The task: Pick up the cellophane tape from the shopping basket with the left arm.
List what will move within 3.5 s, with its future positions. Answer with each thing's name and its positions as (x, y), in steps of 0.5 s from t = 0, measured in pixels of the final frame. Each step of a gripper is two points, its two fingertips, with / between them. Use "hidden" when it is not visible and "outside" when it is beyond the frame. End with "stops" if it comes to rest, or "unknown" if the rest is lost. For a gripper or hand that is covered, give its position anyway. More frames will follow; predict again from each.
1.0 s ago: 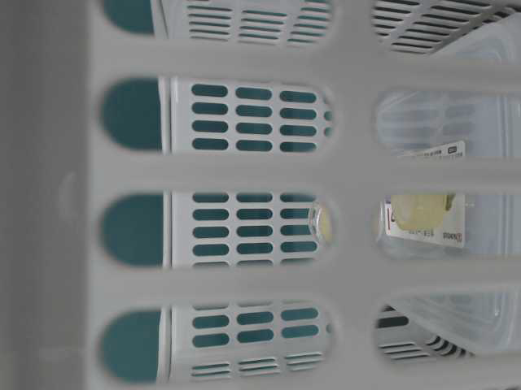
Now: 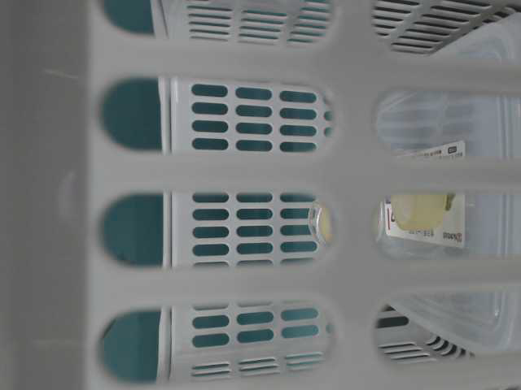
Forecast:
yellowish cellophane tape roll: (418, 207) (418, 207) (420, 207) (405, 207) (314, 209) (223, 210) (148, 211) (148, 211)
black robot gripper: (130, 266)/(122, 284) (268, 226)/(253, 224) (382, 204)/(366, 194) (441, 197)/(429, 185) (340, 197)/(332, 185) (240, 196)/(234, 185) (157, 196)/(155, 185) (157, 196)/(155, 185)

